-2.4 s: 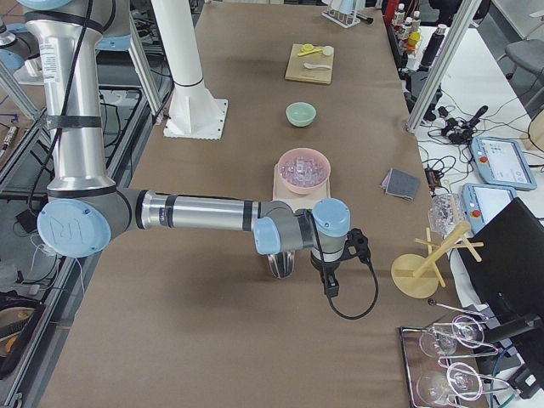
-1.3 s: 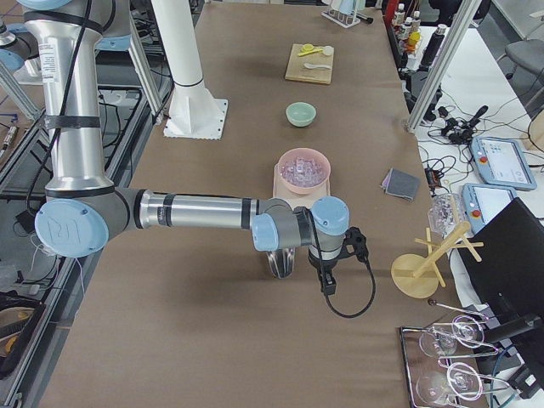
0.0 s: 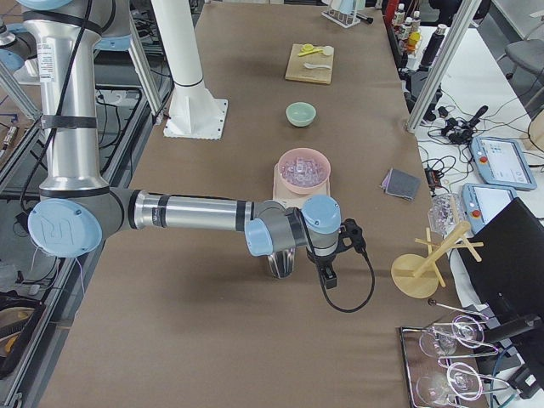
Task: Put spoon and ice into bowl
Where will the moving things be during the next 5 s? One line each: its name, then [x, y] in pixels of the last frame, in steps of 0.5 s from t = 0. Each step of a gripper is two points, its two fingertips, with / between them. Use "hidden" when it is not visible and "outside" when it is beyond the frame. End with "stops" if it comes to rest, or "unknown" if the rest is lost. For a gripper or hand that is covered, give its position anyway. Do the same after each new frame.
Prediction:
white spoon: [317, 66] [317, 66] [317, 66] [317, 66] [317, 66] [317, 66] [317, 66] [316, 75] [314, 91] [313, 99] [312, 105]
left gripper: [333, 286]/[328, 287] [330, 255]/[325, 255] [322, 223]/[317, 224] [316, 198]/[311, 199] [314, 181]/[310, 181] [313, 166]/[309, 166] [313, 166]/[309, 166] [311, 168]/[307, 168] [307, 171]/[303, 172] [305, 170]/[300, 171] [303, 168]/[299, 169]
right gripper: outside [312, 15]/[312, 13] [315, 25]/[315, 22] [318, 41]/[318, 38] [319, 58]/[319, 54] [321, 70]/[321, 66] [321, 69]/[321, 66] [319, 77]/[319, 74] [314, 93]/[314, 90] [316, 95]/[316, 92] [319, 95]/[319, 91]

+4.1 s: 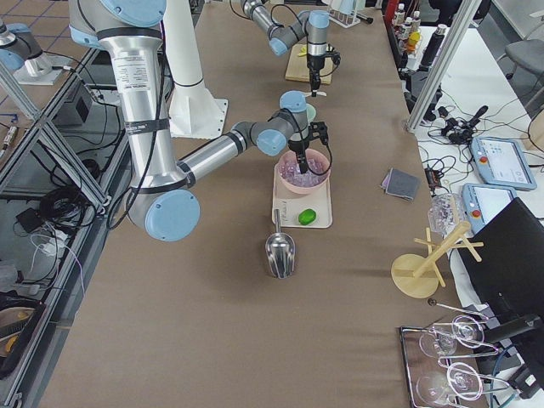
white spoon: [314, 94] [313, 100] [311, 107] [310, 113] stops
clear ice cube: [303, 172] [301, 170] [300, 168] [298, 166] [297, 145] [296, 123] [296, 109] [296, 113] [297, 117] stops
left gripper: [306, 172]/[302, 173] [304, 170]/[300, 170] [303, 167]/[298, 168] [301, 165]/[297, 166] [300, 144]/[296, 145] [298, 122]/[295, 123] [303, 122]/[299, 123] [317, 165]/[312, 166] [331, 208]/[326, 209] [330, 234]/[325, 235] [327, 256]/[322, 257]
right gripper: [314, 96]/[314, 93] [316, 95]/[316, 92] [319, 94]/[319, 91] [322, 94]/[322, 90] [321, 72]/[321, 69] [320, 49]/[320, 46] [320, 34]/[320, 31] outside outside outside outside

